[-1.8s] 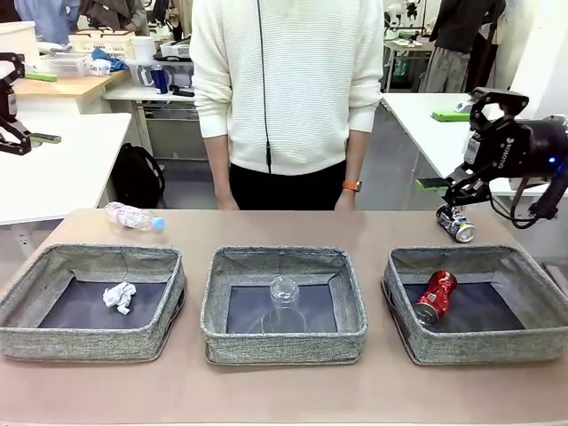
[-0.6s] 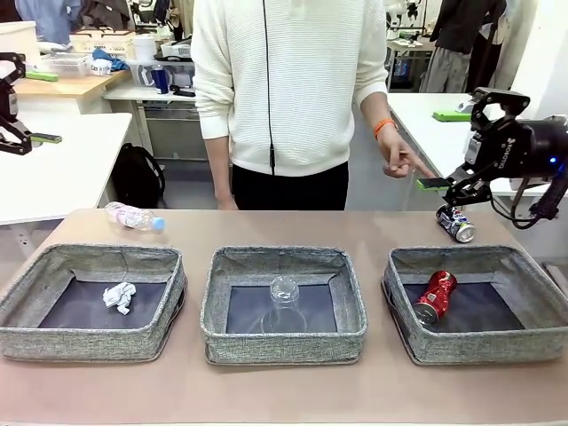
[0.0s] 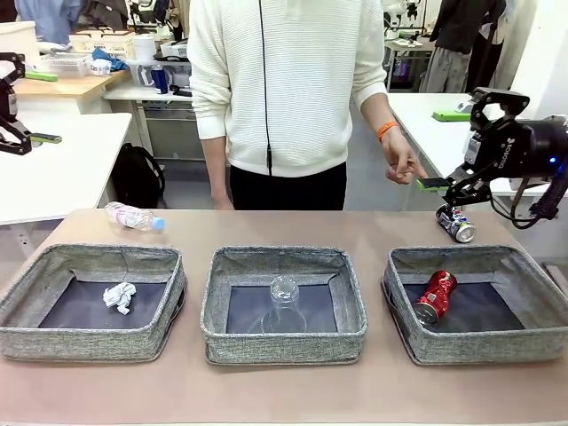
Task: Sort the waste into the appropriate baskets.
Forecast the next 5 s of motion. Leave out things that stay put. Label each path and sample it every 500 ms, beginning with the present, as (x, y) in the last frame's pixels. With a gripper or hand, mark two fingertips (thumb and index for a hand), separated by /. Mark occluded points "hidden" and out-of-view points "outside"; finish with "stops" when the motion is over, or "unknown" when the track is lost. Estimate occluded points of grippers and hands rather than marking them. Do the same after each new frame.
robot's right gripper: (420, 181)/(435, 117) (416, 206)/(404, 165) (496, 174)/(462, 164) (550, 142)/(504, 137) (549, 175)/(503, 175) (513, 187)/(475, 185) (499, 206)/(467, 206) (485, 222)/(455, 223) (472, 226)/(443, 227) (465, 230)/(449, 230) (468, 231)/(451, 231)

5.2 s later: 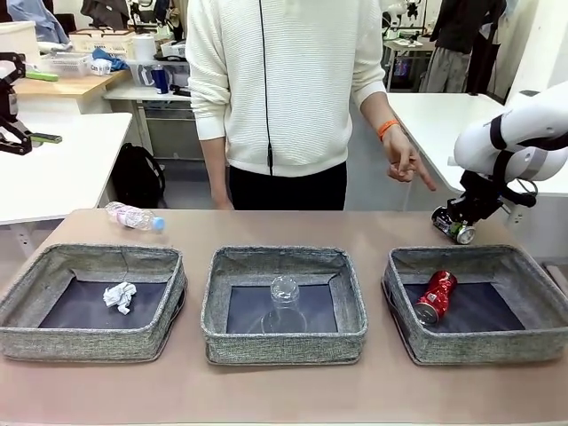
black Pepsi can: (453, 225) (455, 222) (463, 208) (500, 167) (496, 170) (420, 122) (329, 104) (279, 80) (289, 45) stops
hand on the left: (233, 224)/(227, 238) (232, 223)/(226, 237) (232, 223)/(225, 237) (226, 222)/(220, 236) (210, 222)/(204, 236) (207, 223)/(201, 237) (212, 223)/(206, 238) (224, 223)/(218, 237) (246, 222)/(240, 236) (242, 222)/(236, 236) (239, 222)/(233, 236)
hand on the right: (401, 171)/(435, 190) (399, 171)/(433, 191) (399, 171)/(431, 191) (358, 194)/(364, 201) (319, 219)/(324, 233) (315, 220)/(320, 234) (321, 220)/(326, 235) (331, 220)/(336, 235) (347, 221)/(351, 236) (344, 221)/(348, 236) (341, 220)/(345, 235)
robot's right gripper: (466, 230)/(453, 230) (464, 229)/(455, 230) (473, 215)/(463, 213) (508, 176)/(495, 171) (506, 180)/(492, 176) (429, 131)/(415, 126) (326, 104)/(307, 100) (289, 91)/(270, 88) (302, 51)/(282, 48) stops

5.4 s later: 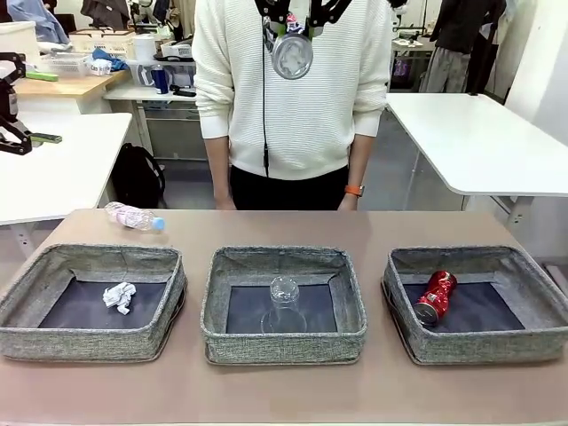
black Pepsi can: (288, 49) (288, 49) (288, 49) (288, 49) (324, 66) (428, 156) (502, 244) (497, 257) (475, 306) (491, 315) (484, 312)
hand on the left: (236, 222)/(230, 236) (234, 223)/(228, 237) (235, 222)/(229, 236) (235, 221)/(229, 235) (234, 221)/(228, 235) (235, 222)/(229, 236) (234, 222)/(228, 236) (233, 221)/(226, 235) (233, 221)/(227, 235) (230, 220)/(224, 234) (221, 220)/(215, 235)
hand on the right: (338, 220)/(343, 235) (329, 198)/(335, 204) (385, 178)/(421, 195) (390, 183)/(431, 203) (391, 184)/(433, 205) (393, 185)/(435, 206) (394, 185)/(436, 207) (393, 185)/(434, 207) (394, 184)/(435, 204) (383, 180)/(414, 197) (346, 180)/(340, 188)
robot's right gripper: (303, 52)/(283, 49) (303, 52)/(283, 49) (303, 52)/(283, 49) (303, 52)/(283, 49) (322, 59)/(303, 58) (447, 157)/(429, 156) (517, 248)/(499, 247) (516, 267)/(494, 263) (533, 262)/(480, 254) (528, 260)/(474, 249) (467, 196)/(430, 161)

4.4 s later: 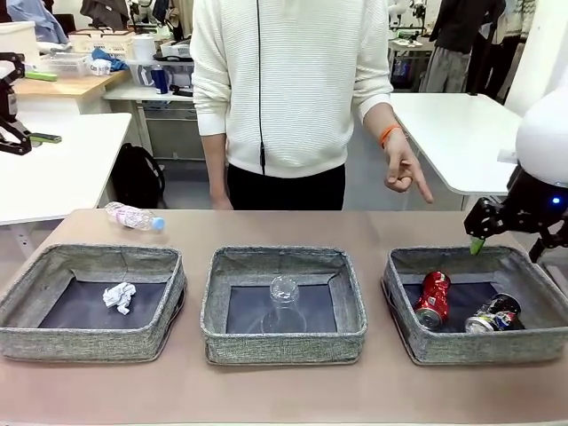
hand on the left: (232, 220)/(225, 234) (224, 220)/(217, 234) (213, 222)/(206, 236) (207, 222)/(201, 236) (208, 222)/(202, 236) (217, 218)/(211, 233) (204, 188)/(197, 202) (192, 173)/(163, 184) (192, 172)/(161, 185) (194, 174)/(165, 187) (196, 175)/(167, 188)
hand on the right: (390, 182)/(431, 201) (351, 172)/(343, 178) (328, 211)/(331, 224) (317, 219)/(322, 234) (314, 219)/(320, 234) (321, 221)/(326, 236) (326, 223)/(331, 238) (332, 225)/(336, 239) stops
robot's left gripper: (57, 84)/(61, 138) (57, 83)/(61, 138) (57, 84)/(61, 138) (57, 84)/(61, 138) (57, 84)/(61, 138) (57, 84)/(61, 138) (57, 84)/(61, 138) (72, 78)/(73, 121) (118, 152)/(97, 151) (106, 179)/(82, 167) (100, 194)/(85, 178)
robot's right gripper: (532, 261)/(477, 251) (477, 215)/(433, 188) (450, 141)/(451, 76) (452, 135)/(464, 67) stops

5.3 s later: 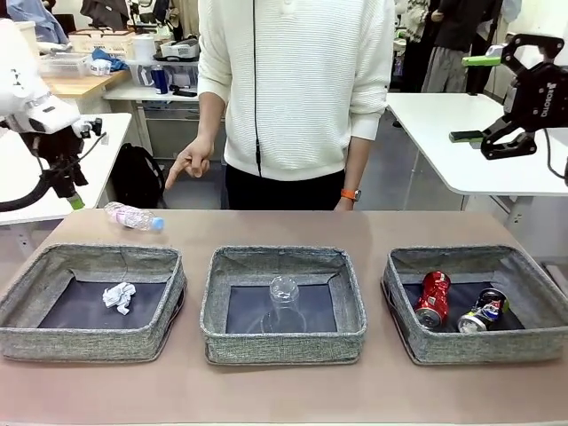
clear plastic bottle with blue cap: (134, 217) (134, 217) (134, 217) (134, 217) (134, 217) (134, 218) (132, 218) (118, 211) (92, 198) (73, 187) (53, 175)
hand on the left: (196, 175)/(168, 188) (196, 175)/(167, 189) (196, 176)/(167, 190) (196, 176)/(168, 191) (197, 177)/(169, 192) (198, 178)/(170, 193) (198, 177)/(170, 192) (199, 180)/(183, 194) (200, 190)/(201, 203) (199, 203)/(196, 217) (198, 217)/(192, 231)
hand on the right: (334, 224)/(338, 239) (334, 224)/(338, 239) (334, 224)/(338, 239) (334, 224)/(339, 239) (335, 224)/(340, 240) (335, 225)/(340, 240) (334, 224)/(339, 239) (331, 223)/(335, 238) (323, 222)/(328, 237) (315, 220)/(320, 235) (307, 219)/(312, 234)
robot's left gripper: (78, 206)/(84, 184) (79, 208)/(95, 186) (96, 208)/(115, 187) (109, 220)/(131, 201) (121, 224)/(140, 206) (126, 226)/(136, 216) (124, 224)/(133, 216) (121, 222)/(125, 218) (91, 180)/(93, 179) (42, 180)/(46, 180) (53, 182)/(56, 182)

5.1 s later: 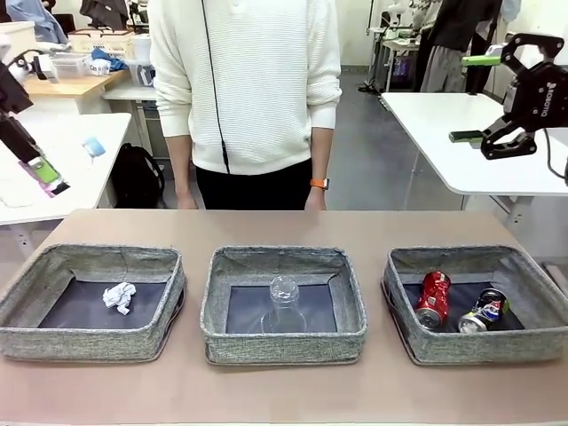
clear plastic bottle with blue cap: (49, 173) (77, 122) (192, 126) (237, 97) (259, 66) stops
hand on the left: (198, 219)/(191, 233) (201, 221)/(193, 235) (218, 221)/(211, 235) (225, 221)/(217, 235) (229, 220)/(222, 234) (233, 220)/(227, 234) (235, 220)/(229, 234) (241, 217)/(234, 232) (256, 202)/(254, 219) (265, 193)/(266, 211) (264, 194)/(265, 212)
hand on the right: (305, 218)/(311, 233) (311, 218)/(316, 233) (325, 220)/(330, 235) (331, 221)/(336, 236) (335, 222)/(340, 237) stops
robot's left gripper: (53, 181)/(56, 181) (85, 134)/(82, 136) (213, 128)/(201, 132) (259, 109)/(244, 112) (284, 67)/(267, 72) (287, 75)/(271, 81) stops

